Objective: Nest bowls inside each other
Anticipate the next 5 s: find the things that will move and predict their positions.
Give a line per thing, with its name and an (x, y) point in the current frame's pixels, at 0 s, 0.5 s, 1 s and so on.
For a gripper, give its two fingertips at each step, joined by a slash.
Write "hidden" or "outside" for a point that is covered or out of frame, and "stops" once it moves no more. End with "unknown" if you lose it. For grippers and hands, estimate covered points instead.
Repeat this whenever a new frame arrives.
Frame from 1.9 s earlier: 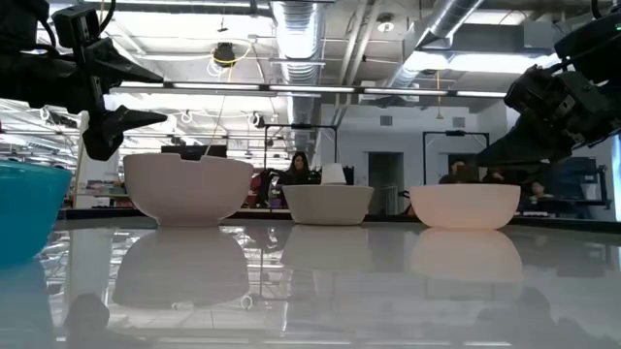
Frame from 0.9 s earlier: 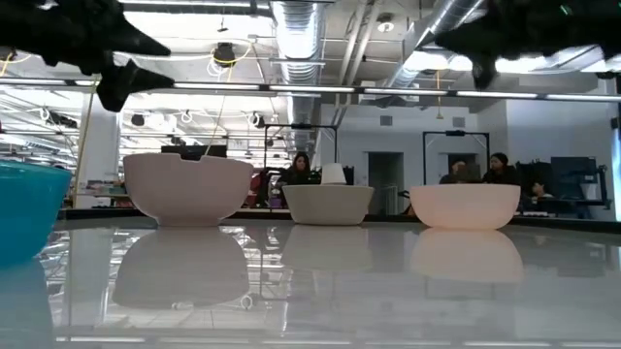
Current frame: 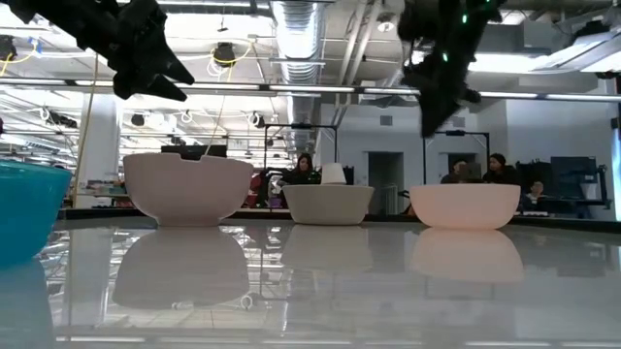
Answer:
light peach bowl: (465, 206) (465, 206) (465, 206) (446, 205) (387, 92) (259, 80) (185, 96) (189, 142) (190, 162) (193, 172) (193, 172)
robot's left gripper: (186, 96)/(193, 82) (186, 97)/(194, 80) (183, 101)/(191, 83) (173, 116)/(182, 102) (179, 77)/(187, 62) (167, 71)/(173, 55) (130, 106)/(145, 101) (117, 107)/(136, 104) (118, 109)/(137, 106) (119, 110)/(137, 106) (119, 115)/(137, 111)
robot's right gripper: (425, 142)/(431, 142) (454, 175)/(472, 174) (466, 208)/(481, 208) (470, 198)/(471, 198) (408, 108)/(409, 108) (273, 79)/(274, 80) (235, 135)/(236, 136) (239, 161)/(240, 162) (231, 156)/(244, 163) (238, 126)/(254, 140) (225, 134)/(227, 135)

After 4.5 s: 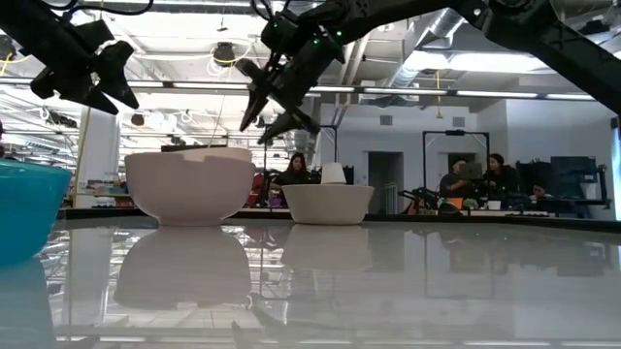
grey bowl: (328, 205) (328, 205) (328, 205) (328, 205) (328, 205) (328, 205) (326, 205) (324, 205) (303, 164) (256, 115) (231, 118)
robot's left gripper: (119, 110)/(137, 106) (119, 115)/(137, 111) (119, 116)/(137, 111) (148, 127)/(160, 114) (149, 157)/(157, 144) (174, 95)/(180, 76) (170, 74)/(177, 56) (169, 77)/(176, 59) (173, 69)/(178, 50) (182, 42)/(182, 17) (182, 37)/(181, 10)
robot's right gripper: (238, 126)/(254, 140) (225, 134)/(227, 135) (222, 150)/(223, 151) (286, 128)/(287, 129) (318, 109)/(318, 109) (350, 150)/(353, 151) (351, 188)/(367, 191) (355, 202)/(361, 204) (333, 159)/(334, 159) (284, 104)/(285, 105) (275, 128)/(277, 129)

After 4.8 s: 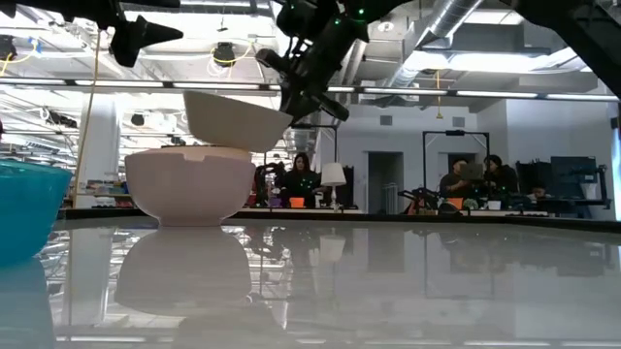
grey bowl: (235, 121) (225, 113) (215, 105) (193, 110) (197, 121) (191, 129) (186, 146) (195, 163) (192, 166) stops
robot's left gripper: (183, 35)/(181, 8) (182, 37)/(181, 10) (183, 35)/(181, 7) (183, 33)/(181, 5) (183, 33)/(181, 5) (183, 33)/(181, 5) (182, 37)/(180, 9) (182, 36)/(180, 8) (182, 35)/(180, 6) (181, 45)/(179, 16) (188, 58)/(187, 31)
robot's right gripper: (275, 128)/(276, 129) (278, 134)/(279, 135) (256, 116)/(257, 117) (239, 131)/(240, 132) (240, 138)/(242, 139) (237, 145)/(238, 146) (232, 159)/(234, 161) (226, 143)/(241, 154) (232, 120)/(249, 137) (360, 70)/(368, 88) outside/(581, 27)

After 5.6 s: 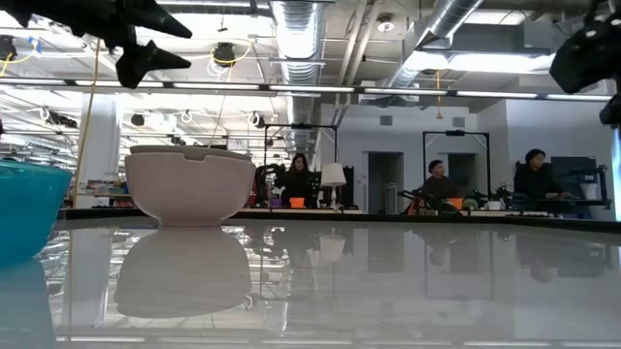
orange bowl with blue interior: hidden hidden hidden hidden (484, 57) (360, 81) (237, 106) (196, 128) (194, 152) hidden hidden
robot's left gripper: (190, 63)/(192, 37) (189, 68)/(194, 44) (189, 67)/(193, 43) (189, 66)/(190, 41) (188, 67)/(189, 42) (175, 53)/(174, 29) (162, 52)/(162, 29) stops
robot's right gripper: outside outside outside outside (448, 107)/(450, 110) (303, 88)/(304, 91) (243, 125)/(245, 127) (216, 151)/(218, 153) (216, 177)/(219, 178) (208, 167)/(220, 176) (221, 148)/(234, 159)

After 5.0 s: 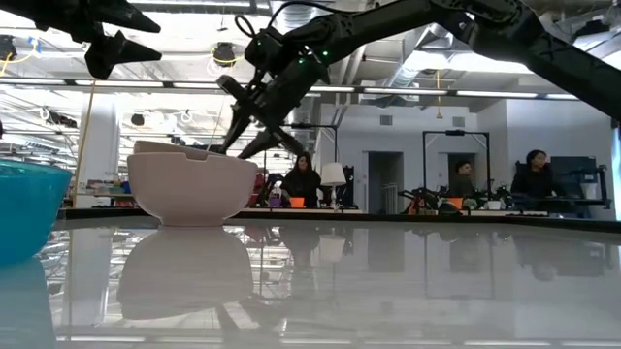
translucent turquoise bowl: (10, 210) (10, 210) (10, 210) (10, 210) (10, 210) (10, 210) (10, 210) (10, 210) (10, 210) (50, 161) (133, 36)
robot's left gripper: (161, 56)/(161, 33) (162, 72)/(164, 50) (160, 125)/(169, 109) (142, 147)/(156, 135) (133, 155)/(148, 145) (171, 103)/(180, 83) (183, 64)/(180, 38) (179, 51)/(166, 20) (173, 48)/(157, 13) (171, 48)/(155, 12) (171, 41)/(153, 3)
robot's right gripper: (221, 148)/(234, 159) (235, 109)/(245, 120) (234, 66)/(242, 77) (229, 60)/(236, 71) (226, 57)/(233, 68) (215, 35)/(222, 50) (174, 46)/(194, 73) (102, 49)/(148, 92) (34, 162)/(102, 196) (34, 210)/(51, 218) (179, 95)/(180, 96)

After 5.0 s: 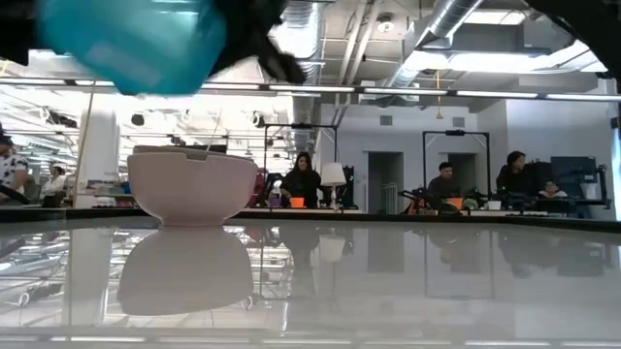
translucent turquoise bowl: (133, 36) (234, 67) (213, 117) (205, 128) (202, 129) (193, 141) (192, 160) stops
robot's left gripper: (171, 41)/(153, 3) (176, 49)/(164, 14) (174, 96)/(180, 75) (172, 101)/(179, 81) (171, 103)/(179, 82) (172, 102)/(179, 81) (172, 102)/(179, 80) (181, 74)/(180, 46) (183, 47)/(177, 14) (182, 58)/(177, 27) (180, 74)/(178, 46)
robot's right gripper: (179, 95)/(180, 96) (251, 88)/(252, 88) (232, 132)/(233, 132) (225, 141)/(226, 142) (223, 139)/(224, 140) (217, 152)/(218, 152) (211, 147)/(229, 157) (236, 100)/(253, 116) outside outside/(364, 21) (425, 101)/(423, 125)

